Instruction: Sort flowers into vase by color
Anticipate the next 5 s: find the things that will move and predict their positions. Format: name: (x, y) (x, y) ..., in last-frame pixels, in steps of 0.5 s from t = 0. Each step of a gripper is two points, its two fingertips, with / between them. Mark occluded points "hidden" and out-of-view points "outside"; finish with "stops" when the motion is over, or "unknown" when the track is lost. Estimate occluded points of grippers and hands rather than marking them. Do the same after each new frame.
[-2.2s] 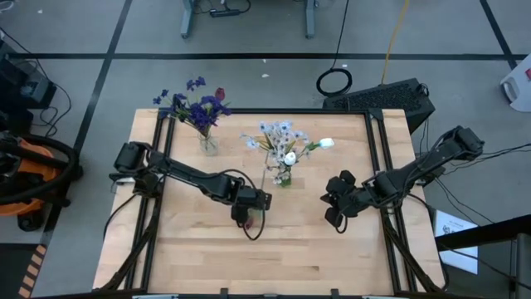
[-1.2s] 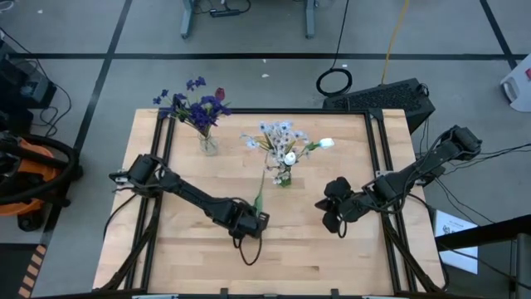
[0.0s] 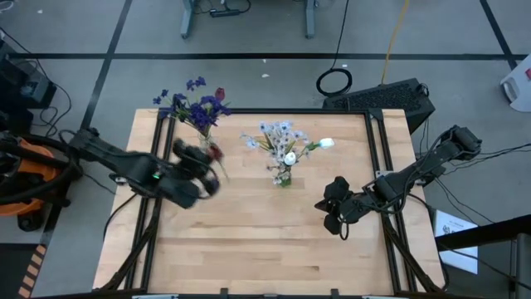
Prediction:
red tulip with green stem: (217, 157) (188, 128) (173, 112) (179, 112) (186, 116) (185, 114) (186, 114) (193, 123) (198, 132) (200, 132) (203, 131)
robot's left gripper: (222, 156)/(222, 156) (177, 115)/(177, 115) (168, 104)/(168, 104) (173, 102)/(173, 102) (182, 108)/(182, 108) (181, 104)/(181, 104) (182, 104)/(182, 104) (192, 119)/(192, 119) (198, 132)/(198, 132) (202, 131)/(204, 132) (195, 123)/(203, 127)
robot's right gripper: (315, 206)/(315, 206) (315, 206)/(315, 206) (314, 194)/(314, 194) stops

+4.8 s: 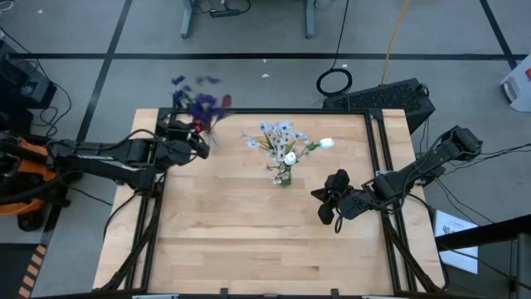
robot's left gripper: (195, 123)/(201, 126) (196, 123)/(204, 128) (197, 129)/(203, 134) (195, 141)/(200, 147) (206, 155)/(208, 162) (223, 177)/(221, 186) (213, 177)/(212, 186) (205, 171)/(203, 180) (208, 174)/(207, 183) stops

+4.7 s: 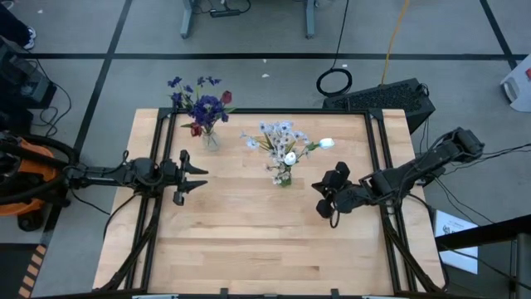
robot's right gripper: (312, 186)/(312, 186) (308, 189)/(308, 189) (318, 182)/(318, 182) (328, 183)/(328, 183) (331, 185)/(331, 185) (334, 182)/(334, 182) stops

